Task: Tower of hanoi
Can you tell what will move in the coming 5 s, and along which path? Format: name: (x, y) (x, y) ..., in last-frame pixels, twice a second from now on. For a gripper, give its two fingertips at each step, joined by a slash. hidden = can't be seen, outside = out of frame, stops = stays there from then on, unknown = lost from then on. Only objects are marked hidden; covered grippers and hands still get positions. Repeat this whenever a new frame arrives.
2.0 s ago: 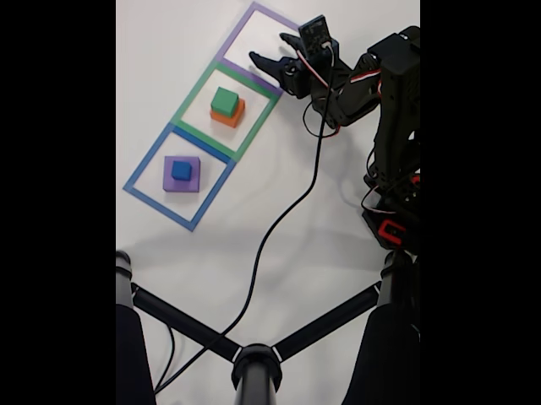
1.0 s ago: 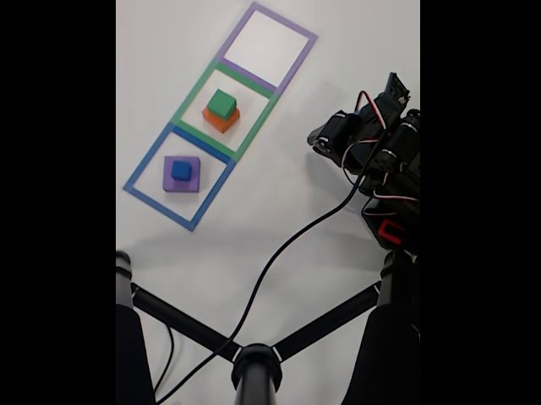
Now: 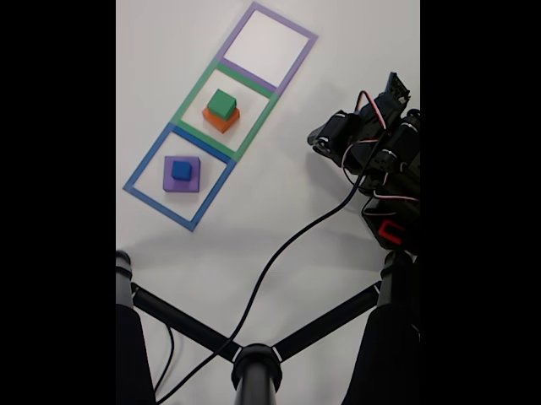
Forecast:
black robot gripper: (309, 139)/(314, 136) (307, 141)/(312, 137) (303, 139)/(310, 135) (299, 134)/(307, 131) (297, 120)/(305, 116) (296, 100)/(305, 94) (292, 98)/(303, 87) (264, 115)/(287, 85) (234, 122)/(262, 82) (222, 123)/(249, 82) (214, 125)/(240, 84)

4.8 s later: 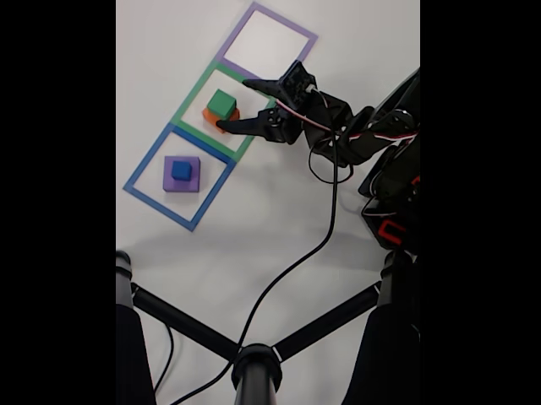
green cube: (222, 105) (222, 105) (222, 105) (223, 103) (224, 102) (217, 89) (253, 52) (266, 49) (279, 46) (288, 44) (281, 46)
black robot gripper: (216, 124)/(243, 82) (209, 127)/(235, 86) (204, 130)/(228, 90) (210, 116)/(227, 91) (212, 112)/(228, 91) (205, 100)/(222, 77) (241, 64)/(263, 42) (253, 59)/(276, 39) (266, 54)/(288, 37) (274, 51)/(297, 35) (268, 52)/(290, 37)

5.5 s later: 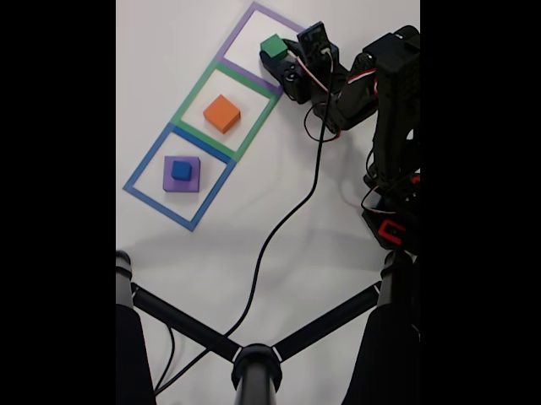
black robot gripper: (261, 54)/(283, 40) (265, 54)/(285, 38) (268, 54)/(288, 37) (271, 54)/(290, 35) (263, 93)/(278, 70) (255, 131)/(267, 104) (228, 168)/(238, 123) (200, 194)/(210, 132) (193, 200)/(201, 141) (181, 202)/(188, 144) (174, 205)/(180, 152)

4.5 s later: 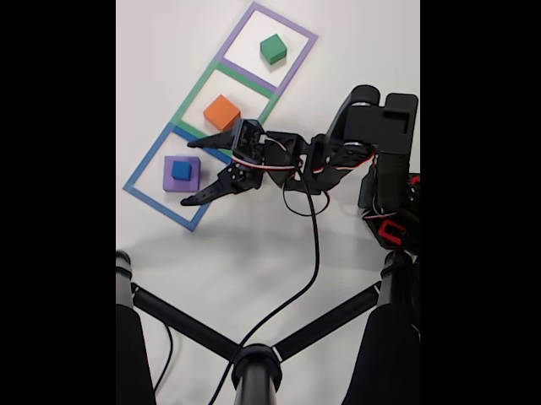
small blue cube: (182, 170) (182, 170) (182, 170) (183, 171) (178, 168) (166, 141) (204, 75) (284, 17) (309, 11) (300, 25) (288, 30)
black robot gripper: (181, 202)/(188, 144) (174, 205)/(180, 152) (169, 198)/(176, 158) (174, 187)/(180, 161) (172, 179)/(177, 158) (160, 152)/(167, 130) (195, 88)/(211, 64) (270, 28)/(292, 10) (296, 17)/(317, 7) (289, 32)/(309, 20) (278, 35)/(296, 24)

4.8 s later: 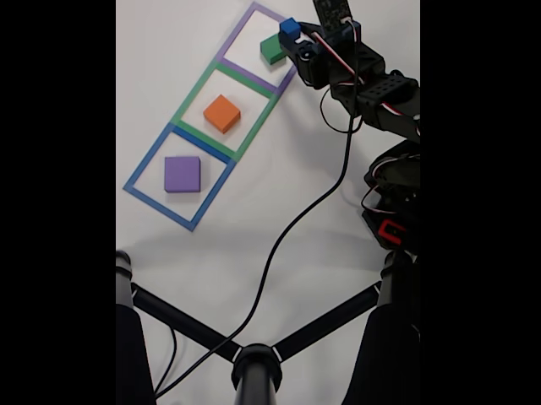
small blue cube: (290, 30) (285, 30) (280, 31) (277, 35) (276, 38) stops
black robot gripper: (280, 35)/(298, 24) (275, 35)/(293, 24) (270, 36)/(288, 25) (267, 40)/(285, 29) (264, 44)/(284, 32) (257, 47)/(283, 31) (246, 35)/(276, 16) (265, 28)/(285, 13) (287, 55)/(300, 44) (248, 91)/(276, 56) (221, 114)/(253, 65)

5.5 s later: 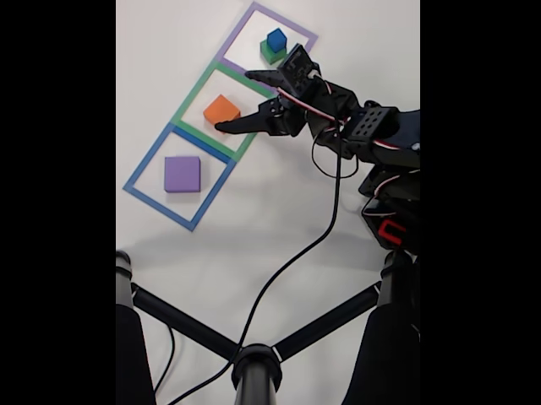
orange cube: (221, 114) (221, 114) (221, 114) (221, 114) (221, 114) (221, 114) (221, 113) (222, 110) (218, 100) (206, 79) (197, 62)
black robot gripper: (216, 127)/(245, 74) (216, 131)/(244, 80) (216, 136)/(243, 85) (215, 140)/(242, 90) (209, 142)/(235, 91) (206, 139)/(230, 93) (206, 131)/(228, 94) (209, 124)/(228, 94) (204, 112)/(224, 86) (191, 91)/(214, 63) (181, 74)/(206, 46)

